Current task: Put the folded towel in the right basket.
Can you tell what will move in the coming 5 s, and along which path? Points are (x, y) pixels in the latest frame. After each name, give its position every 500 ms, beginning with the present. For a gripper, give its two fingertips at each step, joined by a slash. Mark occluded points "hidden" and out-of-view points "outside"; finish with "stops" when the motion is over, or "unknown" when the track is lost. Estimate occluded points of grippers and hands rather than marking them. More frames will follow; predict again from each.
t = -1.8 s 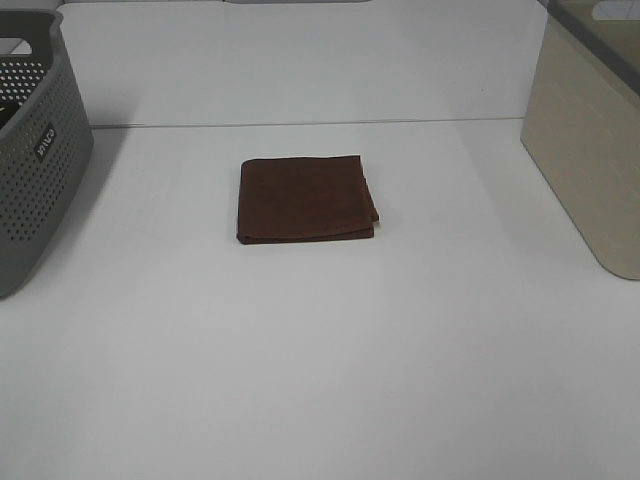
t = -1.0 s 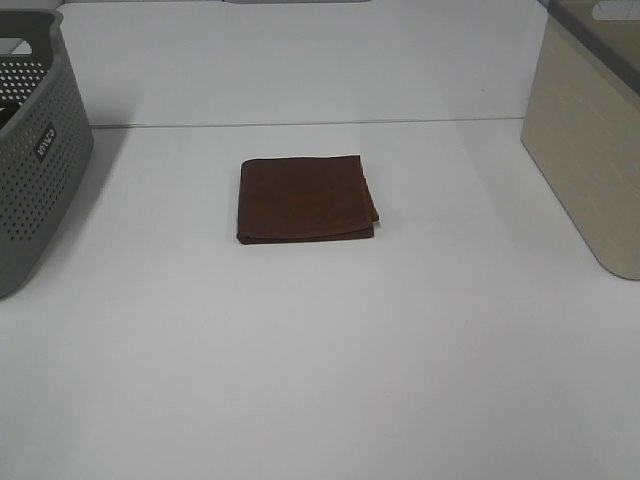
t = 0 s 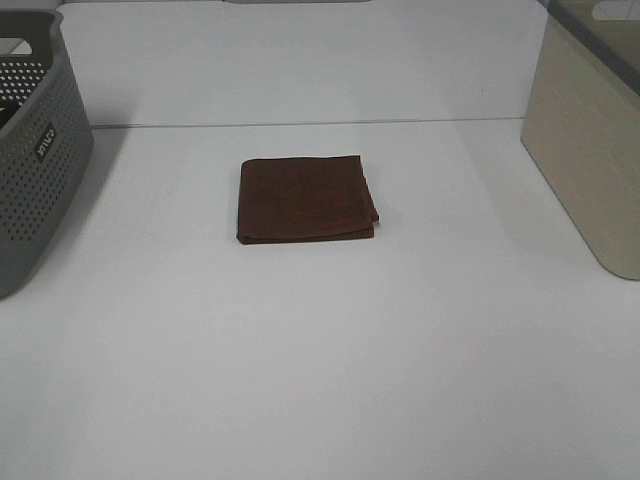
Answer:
black robot gripper: outside outside outside outside outside outside outside (411, 66)/(459, 73) (369, 147)/(412, 160) (354, 181)/(390, 200) (338, 199)/(367, 202)

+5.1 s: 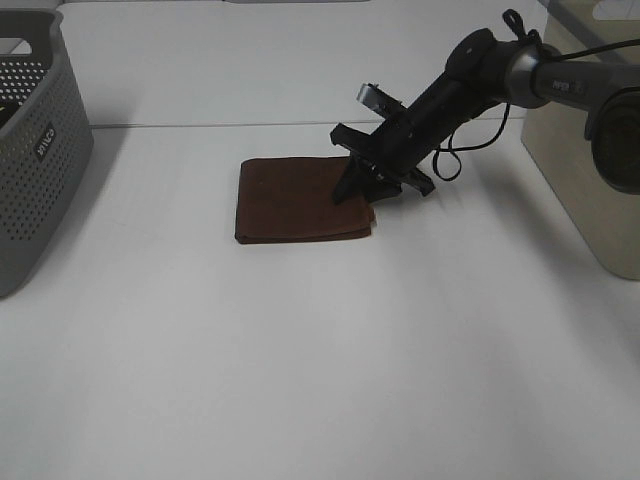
folded brown towel: (303, 199) (319, 183) (419, 75) (538, 10) hidden hidden hidden hidden hidden hidden hidden
black robot gripper: (336, 201)/(364, 201) (345, 178)/(366, 175) outside outside outside outside outside outside outside outside outside

